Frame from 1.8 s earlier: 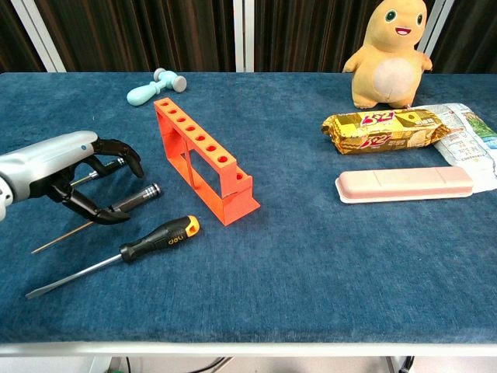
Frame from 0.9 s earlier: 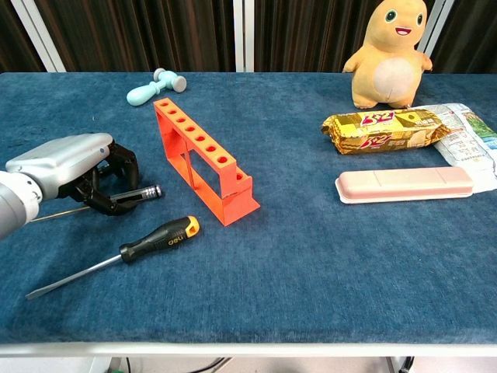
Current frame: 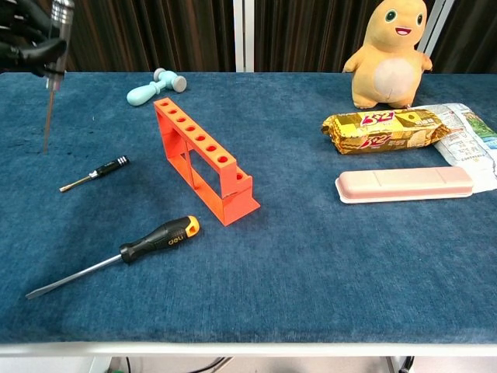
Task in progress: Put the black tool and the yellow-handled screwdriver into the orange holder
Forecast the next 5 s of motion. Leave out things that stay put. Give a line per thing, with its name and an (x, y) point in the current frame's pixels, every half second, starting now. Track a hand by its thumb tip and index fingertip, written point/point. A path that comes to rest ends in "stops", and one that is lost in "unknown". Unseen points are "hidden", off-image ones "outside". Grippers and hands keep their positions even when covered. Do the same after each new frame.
long thin screwdriver with dark metal handle: (56, 66) (115, 2) (172, 39) (176, 42) (171, 48) (176, 67) (183, 96) (185, 102) stops
black and silver robot hand: (62, 45)/(54, 30) outside (166, 5)/(168, 0) (175, 7)/(183, 3) (169, 16)/(179, 11) (175, 47)/(185, 42) (177, 69)/(188, 56) (166, 53)/(173, 25) (103, 16)/(101, 3) (95, 120)/(101, 98) (113, 233)/(126, 199)

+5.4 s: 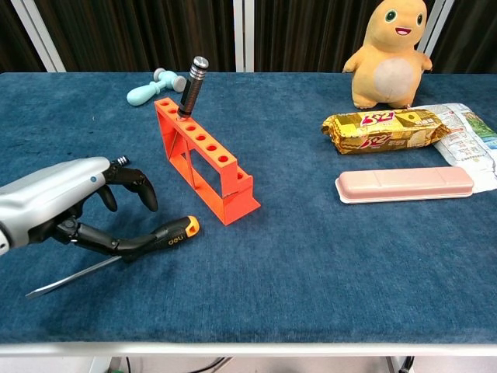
screwdriver with black and yellow handle: (134, 249) (133, 249) (128, 242) (118, 207) (69, 103) (72, 27) (123, 12) (181, 19) (190, 29) (191, 36) (196, 48)
black and silver robot hand: (153, 238)/(154, 208) (169, 250)/(165, 219) (164, 244)/(158, 219) (144, 218)/(147, 194) (72, 89)/(74, 67) outside outside (167, 0)/(177, 0) (176, 0)/(187, 0) (179, 0)/(188, 0) (189, 7)/(193, 3)

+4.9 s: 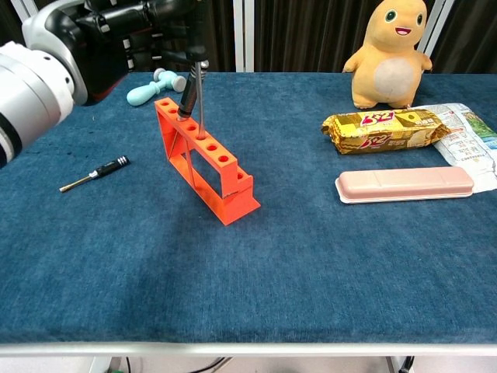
screwdriver with black and yellow handle: (196, 45) (196, 61) (191, 66) (191, 78) (197, 117) stops
black and silver robot hand: (189, 2)/(193, 0) (191, 26)/(193, 16) (181, 32)/(185, 16) (179, 41)/(182, 14) (187, 48)/(180, 12) (173, 14)/(171, 1) (88, 41)/(87, 19) (73, 153)/(81, 121) (108, 184)/(116, 150) (117, 175)/(120, 154) (108, 170)/(111, 153)

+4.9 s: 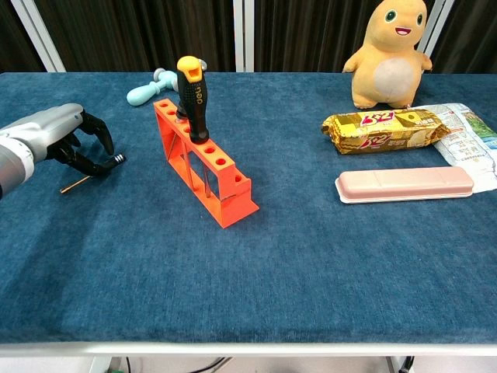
small black driver with gold shaft: (99, 171) (94, 167) (102, 135) (102, 56) (131, 58) (146, 65) (140, 65) (151, 81) (165, 101) stops
black and silver robot hand: (108, 171)/(111, 152) (110, 168)/(112, 156) (105, 134)/(107, 118) (89, 40)/(88, 31) (119, 39)/(119, 31) (135, 51)/(132, 40) (131, 50)/(128, 39) (139, 61)/(141, 47) (143, 70)/(153, 45) (137, 68)/(144, 33) outside

